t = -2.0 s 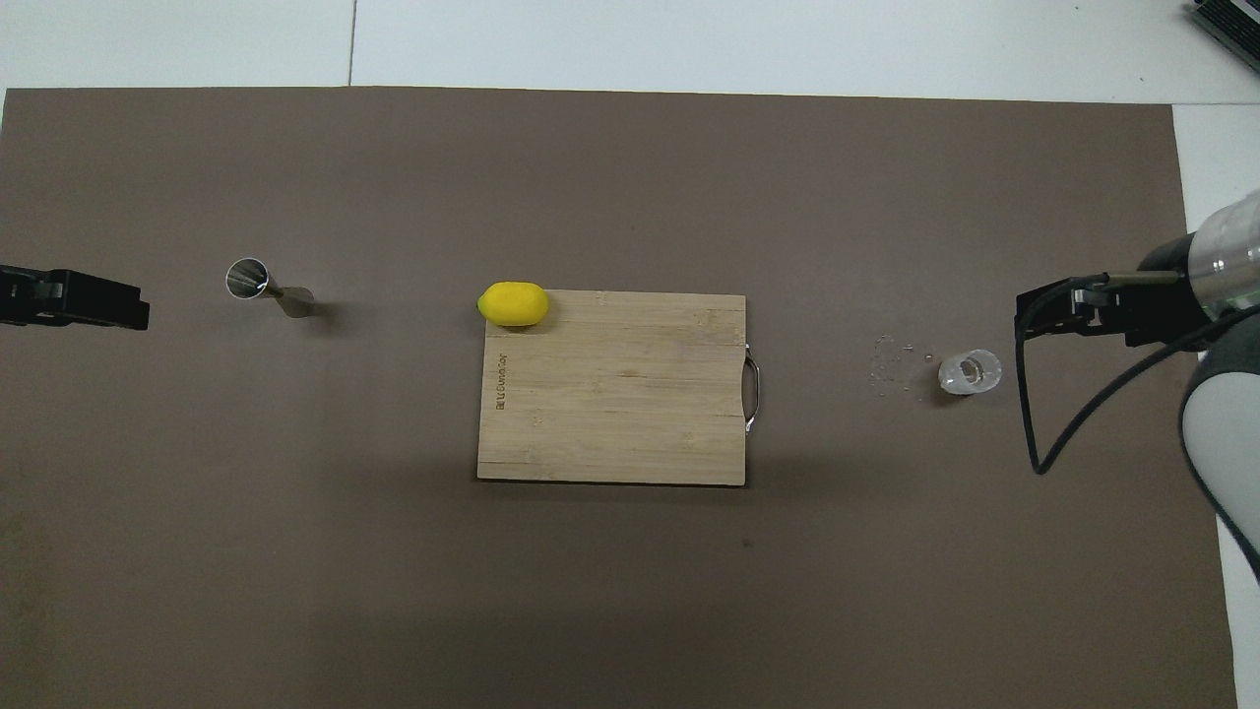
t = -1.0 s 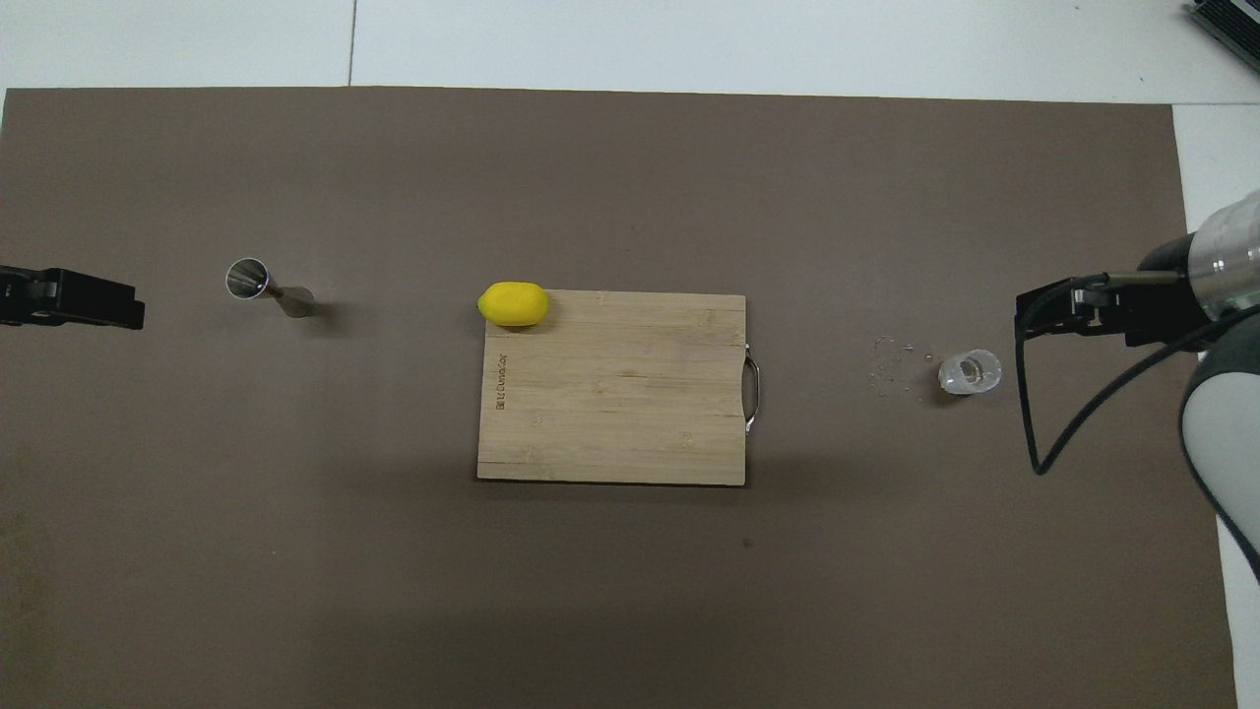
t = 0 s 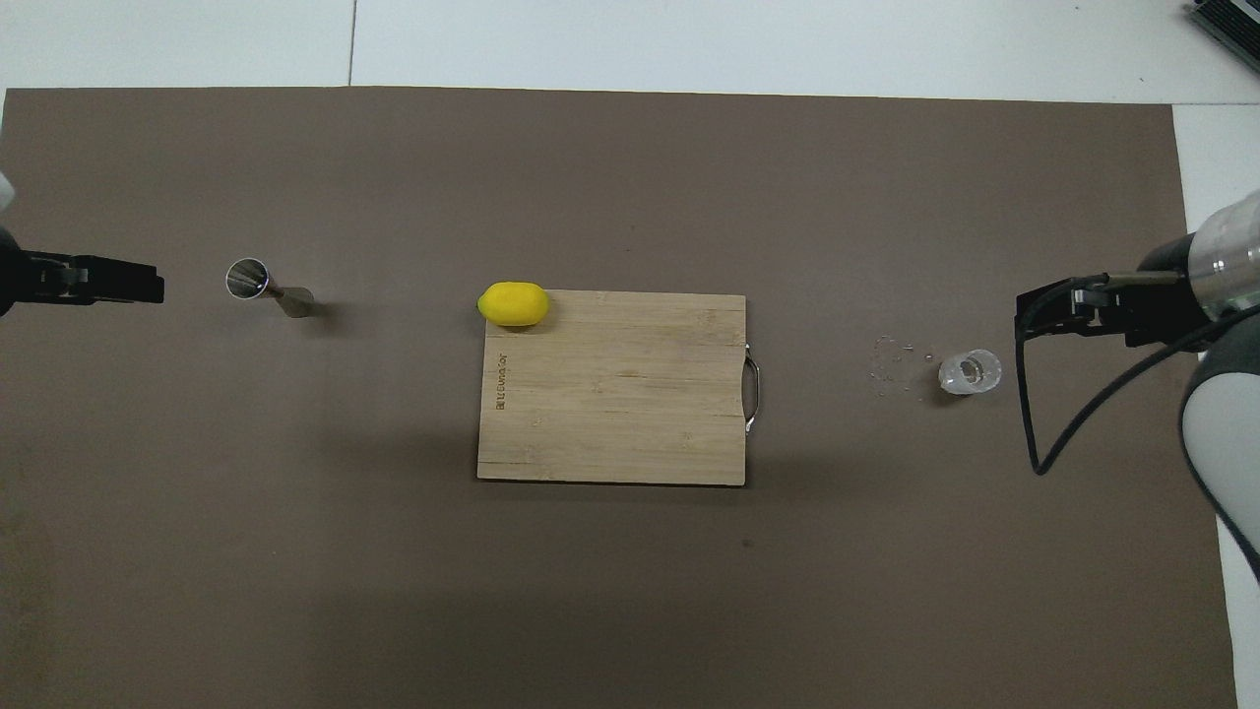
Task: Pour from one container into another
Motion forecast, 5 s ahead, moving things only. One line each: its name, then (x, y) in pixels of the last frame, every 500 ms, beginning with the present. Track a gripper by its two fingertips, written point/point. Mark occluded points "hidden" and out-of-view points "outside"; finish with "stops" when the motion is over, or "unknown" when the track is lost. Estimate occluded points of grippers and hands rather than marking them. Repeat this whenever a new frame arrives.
robot's left gripper: (150, 287)/(43, 286) (157, 291)/(58, 295) (167, 290)/(70, 294) (168, 291)/(72, 295) (179, 305)/(83, 308) (208, 323)/(134, 309) (197, 316)/(141, 305) (176, 305)/(136, 286) (178, 300)/(155, 270) (185, 317)/(177, 276) (188, 322)/(189, 263)

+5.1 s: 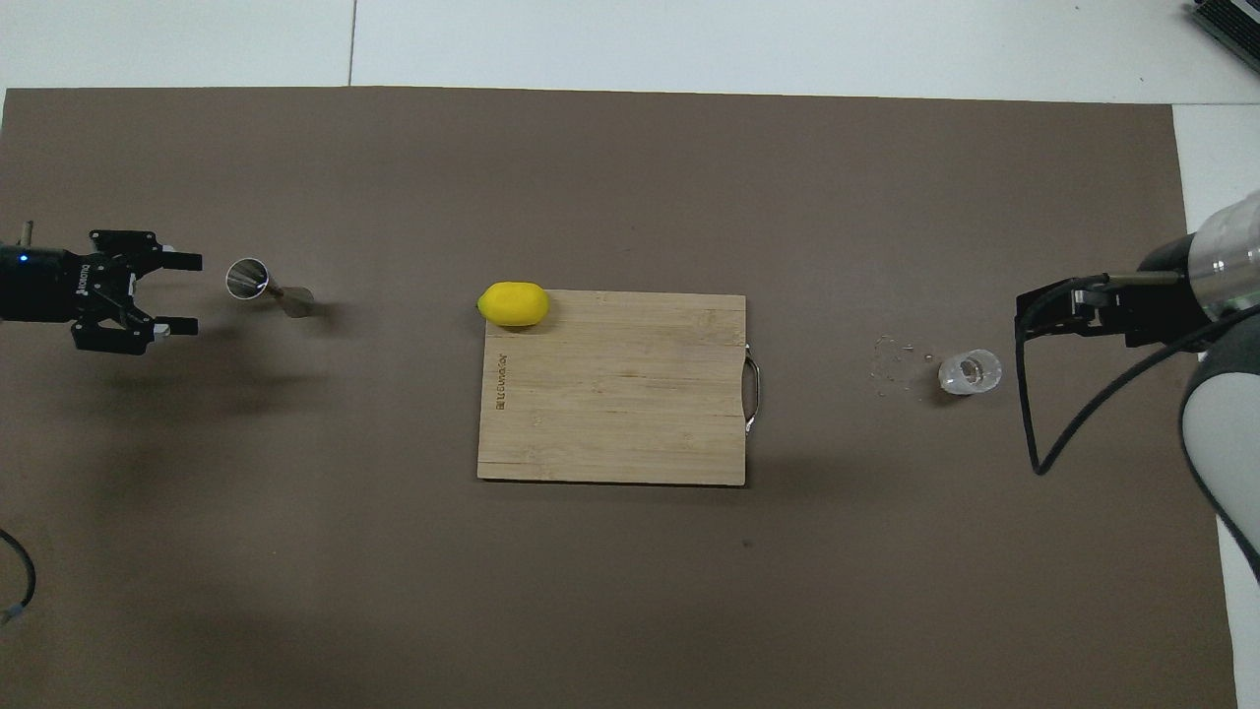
robot's left gripper: (195, 322)/(199, 263) (225, 302)/(234, 238) (226, 288)/(224, 216) (242, 304)/(238, 233) (243, 327)/(244, 255) (251, 333)/(253, 263) (255, 333)/(257, 264) (259, 327)/(261, 269) (260, 320)/(261, 264) (262, 311)/(260, 257) (263, 306)/(262, 260)

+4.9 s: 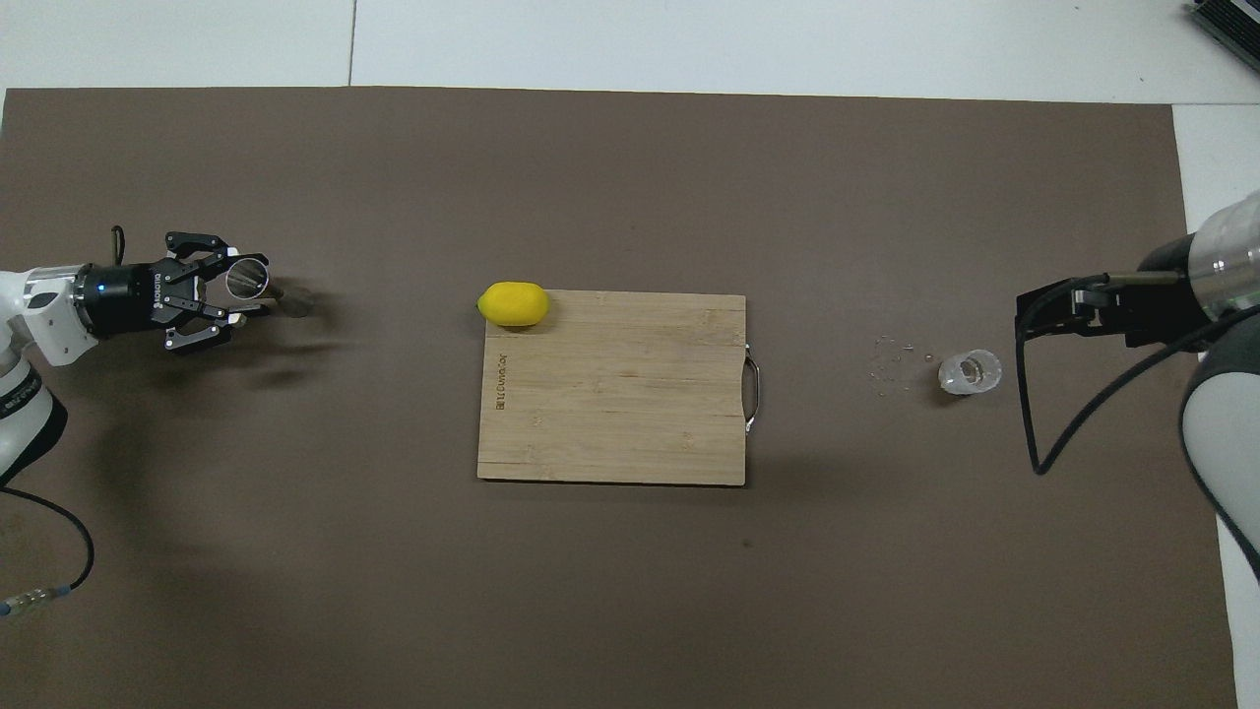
steel jigger: (268, 288) (268, 288) (274, 288) (305, 298) (357, 323) (426, 351) (519, 354) (592, 353) (632, 367) (630, 379) (630, 382)
robot's left gripper: (263, 306)/(262, 260) (264, 300)/(263, 262) (266, 298)/(264, 260) (297, 305)/(299, 265) (348, 336)/(354, 293) (422, 368)/(425, 324) (542, 369)/(539, 326) (607, 364)/(599, 321) (656, 384)/(645, 342) (648, 395)/(637, 355) (650, 397)/(638, 357)

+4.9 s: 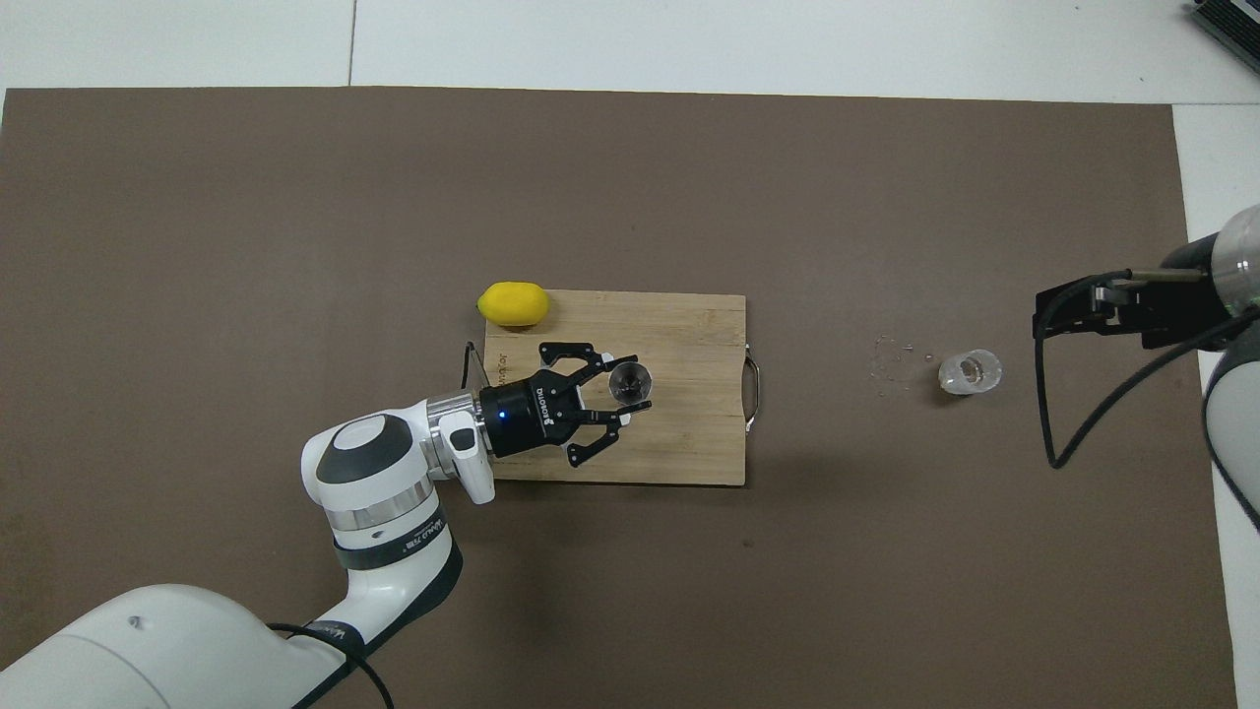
small clear glass cup: (969, 372) (969, 372) (969, 372) (969, 372) (969, 372) (969, 372) (969, 372) (969, 372) (967, 367) (953, 346) (896, 326)
robot's left gripper: (649, 397)/(637, 357) (648, 407)/(630, 348) (634, 410)/(611, 338) (571, 412)/(552, 339) (459, 427)/(447, 351) (323, 451)/(326, 368) (158, 436)/(175, 342) outside/(23, 320) outside outside outside
robot's right gripper: (1146, 334)/(1043, 325) (1141, 327)/(1039, 329) (1154, 317)/(1063, 340) (1141, 315)/(1079, 359) (1084, 335)/(1058, 398) (1036, 332)/(1023, 399) (989, 348)/(979, 412) (972, 343)/(960, 403) (959, 354)/(953, 388) (950, 326)/(941, 360) (896, 304)/(887, 342)

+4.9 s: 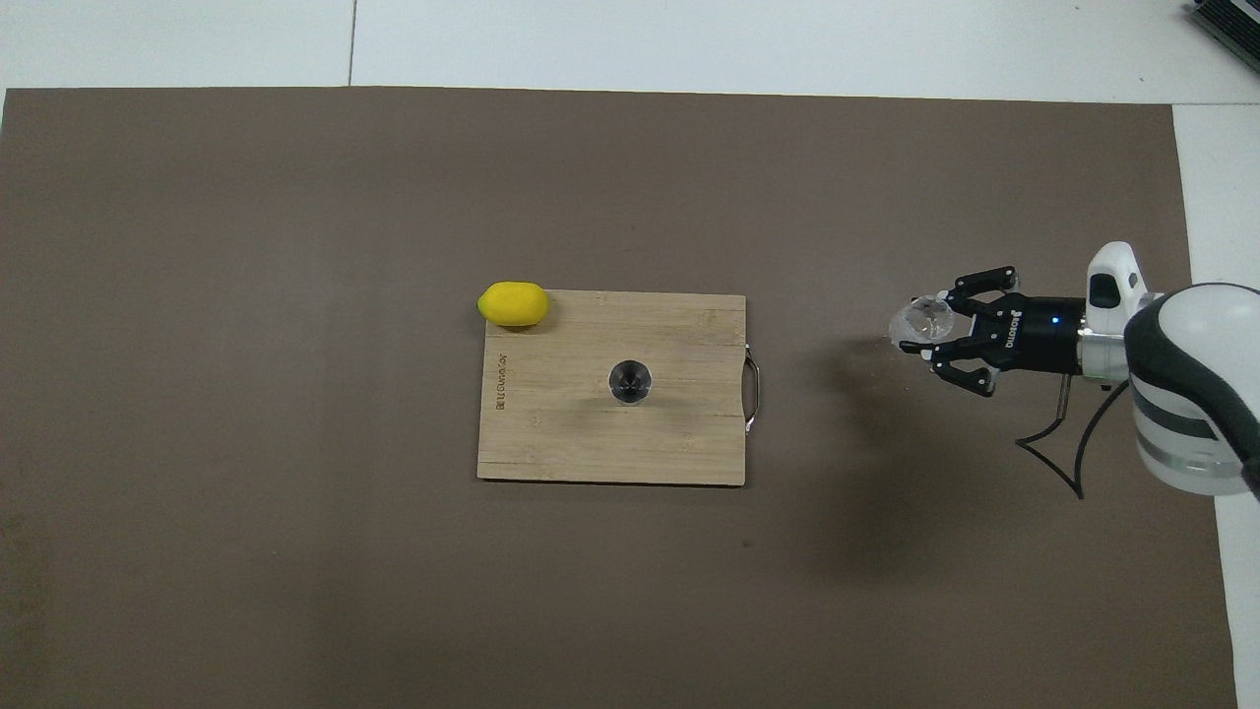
small clear glass cup: (921, 323) (836, 332) (750, 340) (720, 351) (690, 363) (663, 374) hidden hidden hidden hidden hidden
robot's left gripper: outside outside outside outside outside (18, 317)/outside outside outside (74, 343)/outside stops
robot's right gripper: (913, 306)/(904, 343) (852, 299)/(843, 340) (754, 320)/(746, 362) (730, 331)/(722, 374) (706, 342)/(698, 386) (681, 346)/(675, 390) (685, 354)/(683, 398) (674, 346)/(675, 391) (677, 343)/(679, 387) (682, 340)/(681, 385) (684, 333)/(679, 376)

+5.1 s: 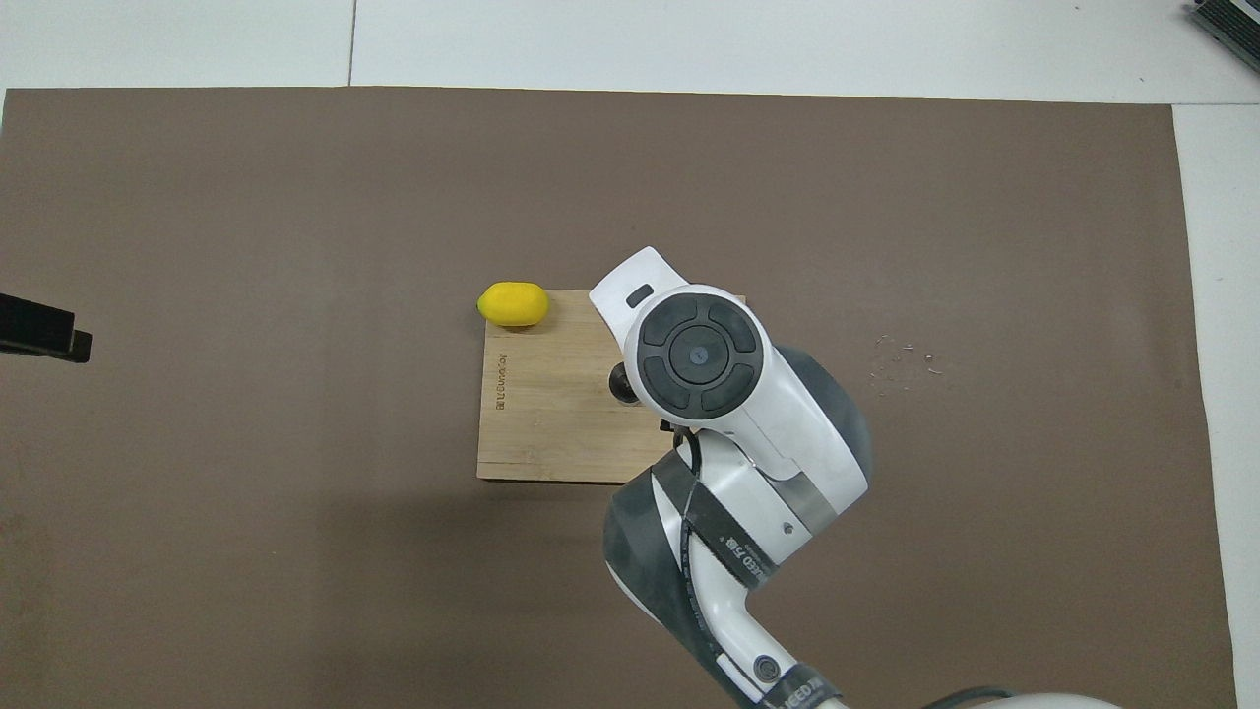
small clear glass cup: hidden hidden (734, 323) (805, 315) (853, 338) (900, 362) (910, 369) stops
robot's left gripper: (73, 345)/outside (81, 328)/outside (96, 343)/outside (111, 345)/outside (117, 334)/(0, 331) (119, 331)/(3, 328) (120, 331)/(4, 328) (130, 332)/(14, 327) stops
robot's right gripper: (683, 332)/(678, 375) (702, 324)/(697, 366) (744, 307)/(740, 347) (808, 299)/(805, 337) (875, 320)/(873, 357) (902, 343)/(898, 379) (914, 342)/(909, 396) (952, 339)/(945, 407) (975, 333)/(967, 406) (947, 311)/(920, 388) (985, 298)/(925, 364)

